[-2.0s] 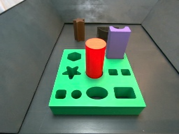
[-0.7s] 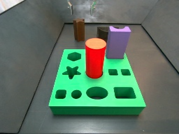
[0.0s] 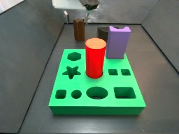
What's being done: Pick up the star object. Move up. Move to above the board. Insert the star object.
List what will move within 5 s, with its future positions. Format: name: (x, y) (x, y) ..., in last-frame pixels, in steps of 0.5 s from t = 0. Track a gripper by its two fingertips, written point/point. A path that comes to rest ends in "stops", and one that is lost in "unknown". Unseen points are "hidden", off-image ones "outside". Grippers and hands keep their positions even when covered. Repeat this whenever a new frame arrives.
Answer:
brown star peg: (79, 30) (74, 30) (74, 29) (74, 28) (72, 23) (71, 12) (70, 1) hidden hidden hidden hidden
gripper: (86, 24)/(70, 23) (81, 25)/(71, 24) (80, 24)/(73, 24) (78, 26)/(71, 25) (78, 19)/(71, 19) (77, 7)/(69, 7) outside outside outside outside outside

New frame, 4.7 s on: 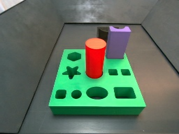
brown star peg: hidden hidden (88, 0) (82, 0) (72, 0) (66, 0) (66, 6) (66, 19) (64, 32) (63, 40) (64, 45)
gripper: outside outside outside outside outside outside outside (78, 10)/(63, 8) (73, 23)/(59, 22) (73, 29)/(58, 28) (73, 36)/(59, 35)

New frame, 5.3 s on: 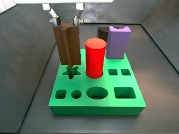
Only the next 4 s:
brown star peg: (69, 45) (70, 45) (70, 52) (70, 56) (71, 57) (71, 57) (72, 57) (70, 59) (69, 61)
gripper: (78, 35)/(63, 35) (78, 34)/(64, 34) (78, 43)/(64, 43) (77, 47)/(64, 48) (78, 47)/(64, 48) (78, 48)/(65, 49) (79, 47)/(66, 48) (78, 48)/(65, 48) (76, 55)/(64, 54)

